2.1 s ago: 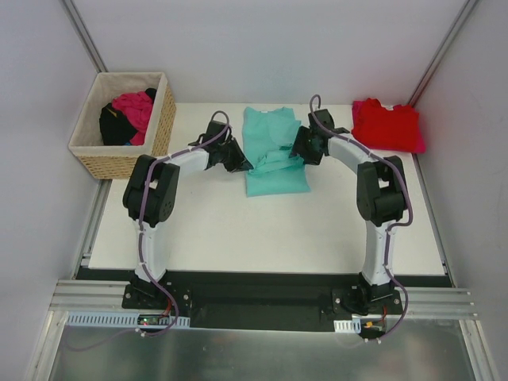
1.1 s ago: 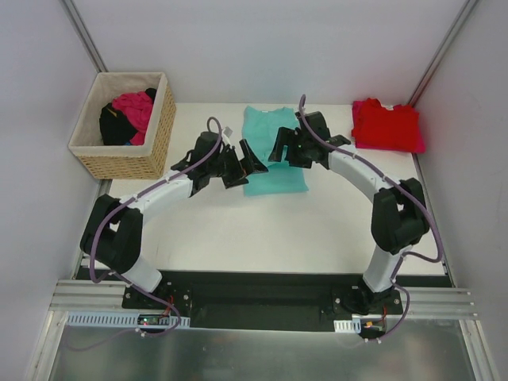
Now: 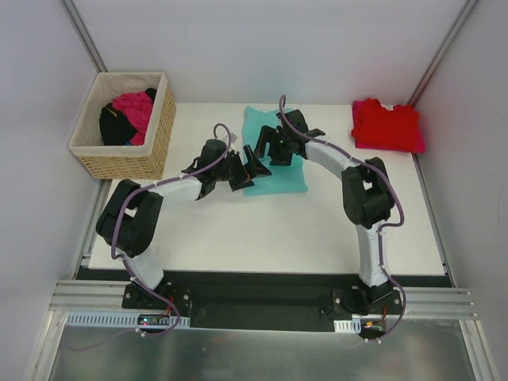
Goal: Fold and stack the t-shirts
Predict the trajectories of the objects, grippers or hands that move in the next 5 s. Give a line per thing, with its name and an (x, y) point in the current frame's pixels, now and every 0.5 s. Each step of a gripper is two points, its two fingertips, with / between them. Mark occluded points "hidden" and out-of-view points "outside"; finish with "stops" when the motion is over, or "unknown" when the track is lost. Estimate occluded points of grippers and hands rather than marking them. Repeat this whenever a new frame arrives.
teal t-shirt: (273, 152) (273, 152) (273, 152) (273, 152) (273, 152) (273, 152) (273, 152) (271, 157) (261, 180) (262, 192) (263, 193)
robot's left gripper: (255, 182)/(271, 172) (256, 181)/(271, 171) (256, 182)/(272, 171) (255, 182)/(270, 172) (252, 179)/(268, 170) (252, 180)/(269, 171) (254, 178)/(271, 169) (251, 189)/(267, 181) (244, 221)/(261, 215) (233, 230)/(252, 224) (229, 228)/(249, 222)
robot's right gripper: (252, 158)/(270, 163) (252, 166)/(270, 171) (247, 153)/(264, 158) (245, 151)/(262, 156) (268, 140)/(289, 143) (281, 170)/(302, 173) (278, 174)/(298, 177) (277, 185)/(296, 188) (270, 215)/(290, 215) (270, 233)/(292, 232) (280, 225)/(302, 222)

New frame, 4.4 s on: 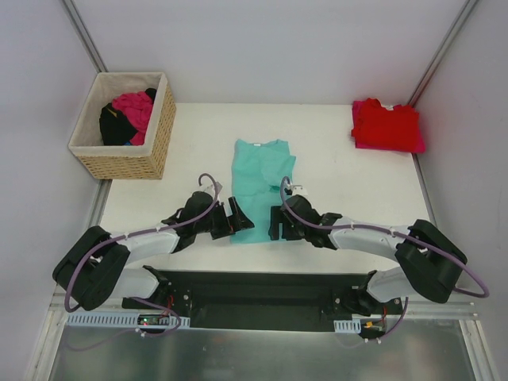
teal t-shirt: (262, 192) (263, 193) (264, 193) (264, 193) (264, 193) (264, 193) (264, 193) (270, 201) (274, 196) (277, 186) (276, 180)
robot's left gripper: (234, 230)/(252, 224) (230, 229)/(249, 223) (221, 241)/(240, 234) (227, 242)/(243, 234) (230, 242)/(242, 236) (236, 243)/(240, 240) (238, 243)/(239, 243) (239, 249)/(239, 248) (242, 245)/(243, 245) (254, 204)/(255, 204) (248, 181)/(248, 181)
robot's right gripper: (270, 232)/(291, 231) (278, 228)/(301, 226) (298, 239)/(321, 238) (296, 239)/(315, 242) (285, 233)/(300, 238) (283, 233)/(292, 237) (289, 240)/(289, 240) (292, 252)/(292, 252) (299, 247)/(299, 247) (303, 220)/(303, 220) (305, 178)/(305, 178)

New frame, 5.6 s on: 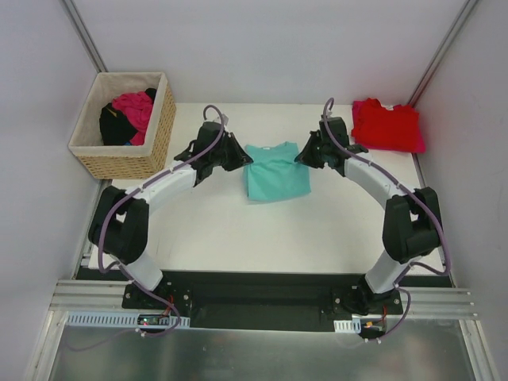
teal t-shirt: (277, 172) (279, 163) (273, 152) (271, 151) (271, 152) (271, 163) (271, 184) (269, 207) (268, 217) stops
robot's left gripper: (253, 160)/(253, 160) (252, 148)/(252, 148) (244, 142)/(244, 142) (234, 144)/(251, 131) (239, 145)/(256, 133) (234, 158)/(252, 146) (223, 178)/(242, 167) (221, 184)/(238, 175) (229, 205)/(245, 195) (238, 216)/(244, 212) (225, 222)/(234, 217)
robot's right gripper: (297, 160)/(297, 160) (299, 146)/(299, 146) (290, 133)/(291, 134) (282, 127)/(301, 136) (263, 126)/(281, 133) (260, 146)/(275, 154) (256, 191)/(273, 196) (257, 196)/(279, 197) (271, 182)/(294, 184) stops

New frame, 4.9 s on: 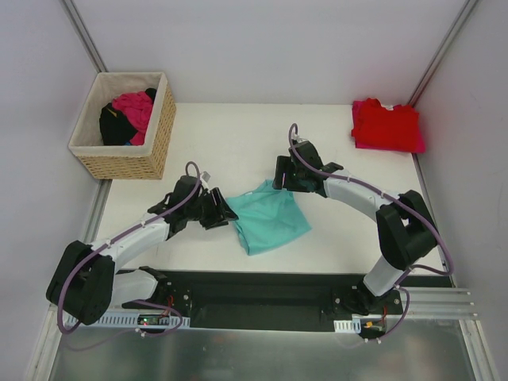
teal t-shirt: (268, 217) (268, 217) (268, 217) (268, 217) (268, 217) (268, 217) (268, 217) (268, 213) (268, 210) (262, 202) (259, 203)
robot's left gripper: (229, 221)/(237, 216) (223, 216)/(232, 211) (225, 210)/(234, 206) (228, 208)/(236, 204) (230, 206)/(237, 202) (233, 206)/(237, 204) (235, 208)/(235, 207) (235, 207)/(236, 206) (234, 201)/(235, 201) (229, 199)/(229, 198) (224, 203)/(224, 203)
robot's right gripper: (274, 185)/(291, 187) (274, 187)/(290, 189) (277, 188)/(289, 189) (280, 191)/(286, 191) (283, 193)/(283, 193) (283, 194)/(283, 194) (283, 195)/(283, 195) (281, 189)/(281, 189) (277, 180)/(277, 180) (267, 169)/(267, 169) (254, 167)/(276, 170)

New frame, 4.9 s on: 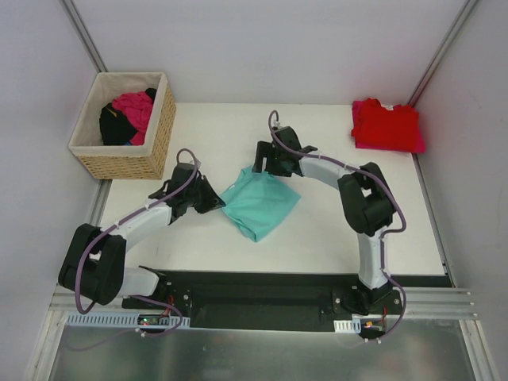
robot's left gripper: (225, 203)/(225, 203) (207, 207)/(226, 195) (238, 196)/(253, 188) (250, 204)/(260, 197) (258, 208)/(268, 199) (258, 220)/(268, 210) (258, 213)/(267, 204) (246, 208)/(257, 201) (227, 204)/(239, 195) stops
robot's right gripper: (254, 170)/(274, 173) (264, 163)/(288, 165) (265, 190)/(283, 198) (263, 172)/(267, 185) (264, 179)/(268, 193) (263, 187)/(267, 201) (261, 183)/(268, 194) (247, 198)/(257, 208) (245, 212)/(255, 221) (234, 212)/(246, 218) (233, 224)/(247, 230)

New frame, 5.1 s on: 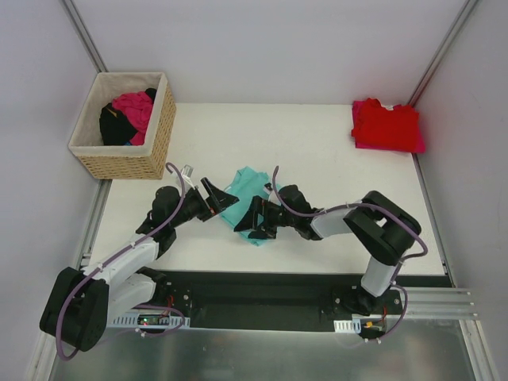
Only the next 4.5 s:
folded red t-shirt: (386, 126) (386, 126) (386, 126) (386, 126) (386, 126) (386, 126) (382, 130) (366, 146) (341, 170) (338, 175)
folded pink t-shirt: (387, 127) (387, 127) (387, 127) (387, 127) (387, 127) (387, 127) (384, 130) (368, 145) (342, 168) (338, 172)
robot's left gripper: (225, 206)/(237, 197) (225, 207)/(237, 198) (230, 191)/(244, 181) (236, 202)/(257, 193) (232, 202)/(253, 195) (231, 206)/(252, 199) (230, 206)/(251, 198) (228, 206)/(249, 199) (224, 210)/(244, 202) (232, 214)/(251, 208)
robot's right gripper: (234, 229)/(248, 235) (231, 228)/(243, 234) (242, 185)/(263, 186) (345, 101)/(370, 111) (355, 123)/(376, 134) (359, 119)/(378, 131) (356, 124)/(374, 137) (330, 147)/(348, 161) (308, 170)/(329, 183) (316, 147)/(341, 159)

